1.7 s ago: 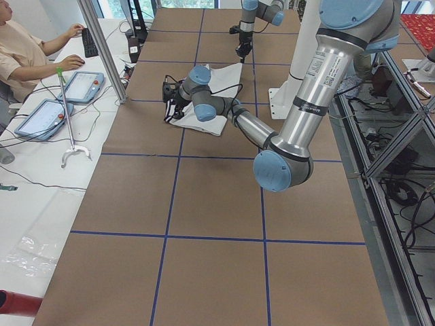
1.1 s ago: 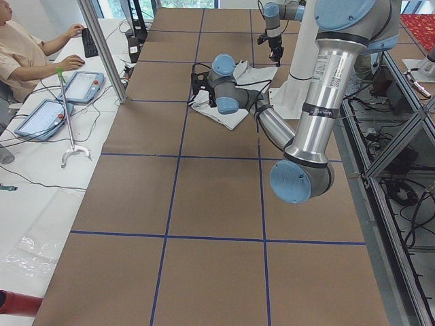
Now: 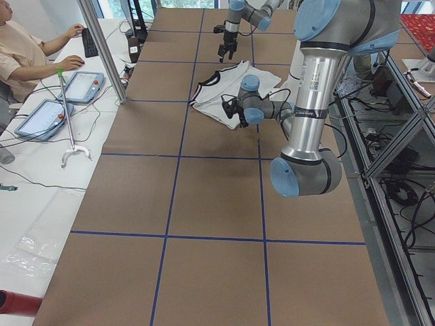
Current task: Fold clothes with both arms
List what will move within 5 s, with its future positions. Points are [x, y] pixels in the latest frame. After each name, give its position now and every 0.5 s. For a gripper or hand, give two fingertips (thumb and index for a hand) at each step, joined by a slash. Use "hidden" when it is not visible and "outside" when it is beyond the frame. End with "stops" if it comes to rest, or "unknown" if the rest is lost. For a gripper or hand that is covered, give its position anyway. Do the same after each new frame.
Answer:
white shirt with black trim: [235, 94] [235, 94] [235, 94] [235, 94] [235, 94] [235, 94] [234, 94] [231, 96] [224, 98] [211, 102] [200, 105]
robot's left gripper: [241, 126]/[234, 114] [237, 130]/[232, 121] [235, 130]/[231, 122] [235, 129]/[231, 122] [234, 129]/[231, 123] [235, 130]/[231, 123] [234, 129]/[233, 126] [225, 128]/[225, 128] [186, 122]/[186, 122] [155, 111]/[155, 111] [152, 110]/[152, 110]
robot's right gripper: [222, 63]/[230, 60] [214, 64]/[222, 61] [212, 64]/[221, 62] [212, 65]/[220, 62] [212, 65]/[220, 62] [212, 65]/[220, 62] [212, 65]/[220, 62] [211, 64]/[219, 62] [210, 64]/[219, 62] [210, 66]/[218, 64] [210, 68]/[218, 66]

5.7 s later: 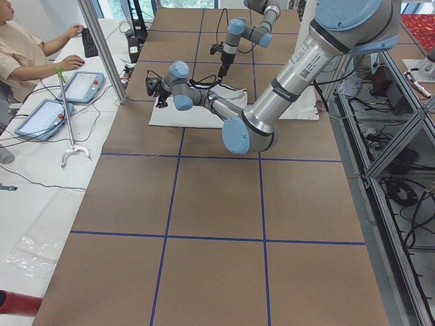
robot's right gripper: [223, 86]/[226, 78] [233, 96]/[231, 86] [233, 102]/[231, 90] [233, 101]/[231, 89] [233, 100]/[231, 88] [234, 92]/[232, 81] [234, 81]/[231, 69] [230, 78]/[227, 67] [220, 89]/[217, 78] [210, 95]/[208, 83] [209, 95]/[206, 83]

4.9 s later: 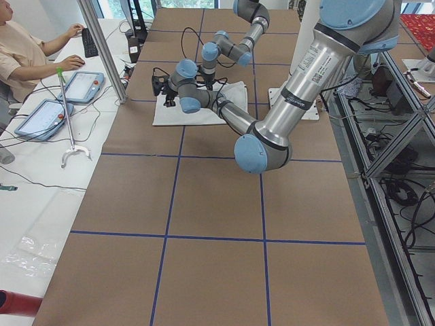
human hand on the left: [78, 60]/[85, 62] [78, 60]/[85, 62] [78, 60]/[85, 62] [78, 60]/[85, 62] [78, 60]/[85, 62] [78, 60]/[85, 62] [78, 60]/[85, 62] [78, 60]/[85, 62] [78, 60]/[85, 62] [78, 60]/[85, 62] [71, 53]/[78, 55]
robot's right gripper: [209, 95]/[206, 83] [209, 95]/[206, 83] [208, 95]/[206, 84] [209, 96]/[206, 84] [207, 94]/[205, 82] [206, 85]/[203, 74] [207, 85]/[205, 75] [217, 88]/[222, 80] [224, 92]/[232, 87] [230, 91]/[239, 86] [232, 91]/[241, 86]

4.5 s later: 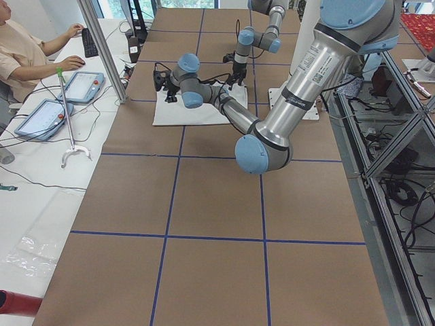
human hand on the left: [78, 60]/[85, 62] [71, 53]/[77, 54] [64, 45]/[70, 46] [52, 37]/[58, 38] [38, 28]/[44, 30] [33, 28]/[38, 30] [61, 59]/[65, 62] stops
human hand on the right: [80, 33]/[86, 28] [80, 33]/[86, 28] [80, 33]/[86, 28] [80, 33]/[85, 28] [79, 33]/[85, 27] [67, 29]/[71, 23] [10, 10]/[9, 3] [10, 10]/[9, 3] [10, 11]/[9, 4] outside outside
robot's left gripper: [166, 101]/[165, 91] [167, 101]/[165, 91] [167, 101]/[165, 91] [167, 101]/[165, 91] [166, 101]/[164, 91] [167, 101]/[165, 91] [179, 102]/[177, 92] [209, 109]/[205, 100] [235, 118]/[230, 109] [251, 121]/[245, 113] [258, 123]/[252, 116]
robot's right gripper: [231, 91]/[239, 86] [232, 91]/[241, 86] [234, 91]/[242, 86] [235, 92]/[241, 88] [237, 92]/[240, 90] [239, 90]/[239, 89] [241, 87]/[241, 86] [245, 87]/[246, 87] stops

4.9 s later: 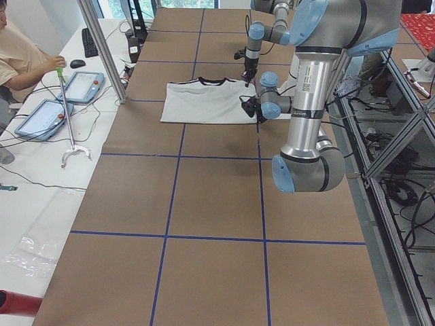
robot's left gripper: [258, 123]/[252, 116] [258, 123]/[253, 117] [258, 123]/[253, 117] [257, 123]/[254, 118] [256, 120]/[255, 119] [256, 107]/[256, 106] [261, 85]/[261, 85] [248, 81]/[248, 81] [224, 80]/[224, 80] [209, 87]/[209, 87] [203, 94]/[203, 93]
robot's right gripper: [247, 87]/[248, 87] [247, 87]/[248, 87] [247, 87]/[248, 87] [247, 87]/[248, 86] [247, 86]/[248, 86] [250, 85]/[250, 84] [256, 74]/[257, 73] [241, 64]/[242, 64] [219, 67]/[220, 67] [209, 70]/[210, 69] [201, 75]/[202, 75]

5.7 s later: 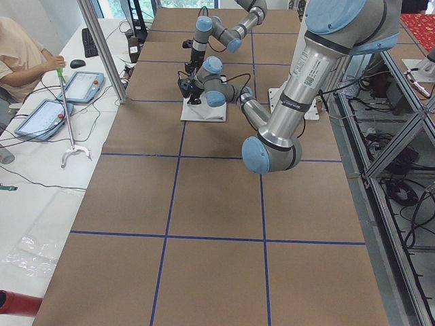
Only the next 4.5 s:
human hand on the left: [61, 59]/[65, 62] [61, 59]/[65, 62] [61, 59]/[65, 62] [61, 59]/[65, 62] [42, 44]/[46, 44] [21, 27]/[24, 25] [2, 11]/[5, 7] [10, 14]/[14, 15] [28, 29]/[33, 32] [46, 45]/[50, 48]
robot's left gripper: [188, 102]/[187, 100] [169, 110]/[167, 103] [165, 122]/[165, 115] [149, 144]/[153, 137] [128, 170]/[136, 162] [124, 180]/[134, 169] [132, 182]/[144, 167] [138, 186]/[152, 167] [145, 195]/[157, 175] [157, 198]/[168, 178]
robot's right gripper: [190, 79]/[196, 78] [173, 71]/[184, 68] [174, 62]/[181, 56] [181, 38]/[185, 33] [192, 18]/[192, 13] [198, 10]/[197, 5] [207, 8]/[205, 4] [211, 7]/[209, 2] stops

